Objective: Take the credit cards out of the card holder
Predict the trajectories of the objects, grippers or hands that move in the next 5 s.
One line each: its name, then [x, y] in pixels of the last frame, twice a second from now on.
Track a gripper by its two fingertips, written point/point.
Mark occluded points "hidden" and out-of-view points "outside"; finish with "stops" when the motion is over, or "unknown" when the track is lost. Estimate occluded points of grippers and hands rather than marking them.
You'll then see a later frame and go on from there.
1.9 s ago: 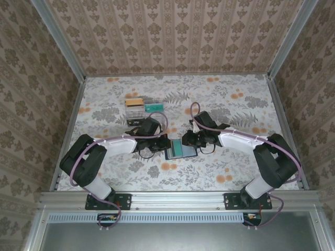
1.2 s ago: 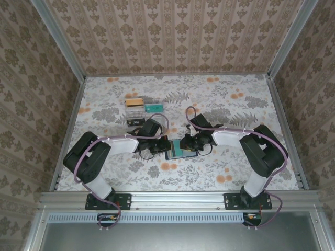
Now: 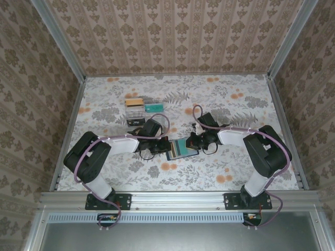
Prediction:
teal credit card: [182, 147] [183, 146] [184, 146] [182, 146] [180, 147] [185, 145] [189, 145] [193, 141] [191, 129] [176, 116] [169, 111]
robot's left gripper: [170, 149]/[170, 149] [170, 149]/[170, 149] [170, 149]/[170, 149] [170, 149]/[170, 149] [170, 149]/[170, 149] [170, 149]/[170, 149] [170, 149]/[170, 149] [170, 149]/[170, 149] [159, 137]/[167, 133] [155, 117]/[159, 112] [161, 115]/[163, 110]
robot's right gripper: [186, 146]/[186, 147] [188, 146]/[188, 146] [188, 145]/[190, 146] [184, 146]/[187, 147] [182, 147]/[183, 148] [189, 146]/[189, 146] [193, 146]/[193, 146] [197, 143]/[197, 143] [194, 130]/[194, 130] [178, 114]/[178, 114] [173, 111]/[173, 112]

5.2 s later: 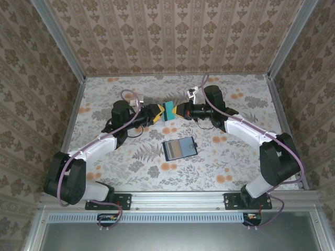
teal credit card: [169, 111] [167, 109] [160, 109] [154, 108] hidden hidden hidden hidden hidden hidden [154, 106]
robot's left gripper: [162, 113]/[163, 109] [163, 110]/[163, 110] [159, 108]/[159, 108] [149, 108]/[149, 108] [152, 109]/[152, 109] [152, 110]/[152, 110] [154, 107]/[154, 107] [154, 108]/[154, 108] [153, 104]/[153, 107] [152, 100]/[153, 105] [150, 94]/[153, 103]
robot's right gripper: [172, 112]/[173, 112] [172, 110]/[172, 111] [172, 109]/[181, 116] [182, 109]/[192, 114] [189, 108]/[200, 113] stops

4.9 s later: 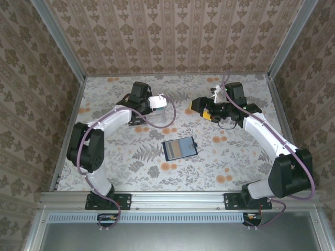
dark blue card holder: [180, 149] [180, 149] [180, 149] [180, 149] [175, 149] [173, 149] stops
orange credit card: [174, 150] [174, 150] [174, 150] [174, 150] [170, 149] [167, 149] [167, 149] [167, 149] stops
robot's left gripper: [151, 98]/[153, 105] [140, 86]/[153, 102] [125, 101]/[144, 107] [139, 135]/[150, 133] [151, 142]/[158, 140] [158, 148]/[164, 146] [161, 150]/[166, 148] [160, 152]/[165, 150] [162, 152]/[170, 149] [163, 150]/[175, 145] [164, 150]/[176, 145]
robot's right gripper: [190, 108]/[201, 115] [188, 115]/[202, 119] [184, 131]/[201, 131] [189, 148]/[197, 148] [183, 153]/[188, 153] stops

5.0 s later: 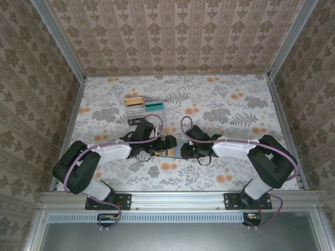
orange credit card: [170, 148] [172, 148] [171, 148] [170, 148] [170, 148] [170, 148] [170, 148] [173, 148] [177, 147] [182, 146] [187, 144]
robot's left gripper: [164, 150]/[176, 145] [166, 150]/[178, 145] [160, 150]/[173, 145] [158, 147]/[161, 146] [161, 150]/[162, 149] [162, 150]/[164, 149] [162, 151]/[163, 150] [161, 151]/[161, 151] stops
robot's right gripper: [183, 154]/[187, 154] [183, 154]/[187, 154] [188, 148]/[195, 148] [176, 142]/[180, 143] [174, 145]/[177, 146] [174, 145]/[176, 146] [174, 147]/[176, 147] [180, 147]/[180, 147] [178, 146]/[181, 147] [177, 146]/[177, 146] [190, 144]/[190, 144]

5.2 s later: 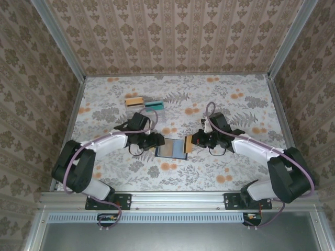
orange credit card: [188, 144] [181, 132] [175, 123] [174, 123] [168, 124] hidden hidden hidden hidden hidden hidden
robot's left gripper: [156, 146]/[163, 144] [165, 128]/[170, 124] [170, 126]/[173, 123] [171, 124]/[171, 124] [167, 125]/[167, 125] [146, 119]/[146, 119] [136, 111]/[136, 111] [135, 105]/[135, 105] [135, 101]/[135, 101] [134, 102]/[134, 102] [134, 104]/[134, 104]
robot's right gripper: [191, 141]/[191, 141] [183, 127]/[183, 127] [179, 121]/[179, 121] [178, 121]/[178, 121] [175, 122]/[185, 128] [181, 124]/[194, 128] [187, 118]/[200, 122] [188, 111]/[201, 116] [186, 110]/[199, 115] stops

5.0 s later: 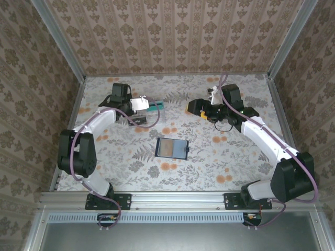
robot's left gripper: [134, 104]/[134, 104] [132, 98]/[134, 106] [127, 87]/[132, 99] [119, 79]/[133, 93] [97, 85]/[117, 87] [119, 114]/[127, 112] [148, 138]/[152, 137] [159, 143]/[161, 142] [162, 146]/[165, 145] [162, 148]/[166, 147] [161, 150]/[165, 149]
robot's right gripper: [187, 108]/[198, 114] [186, 109]/[198, 115] [186, 109]/[197, 115] [184, 113]/[196, 118] [173, 124]/[188, 124] [179, 143]/[188, 143] [182, 151]/[188, 151] [184, 151]/[191, 152] stops

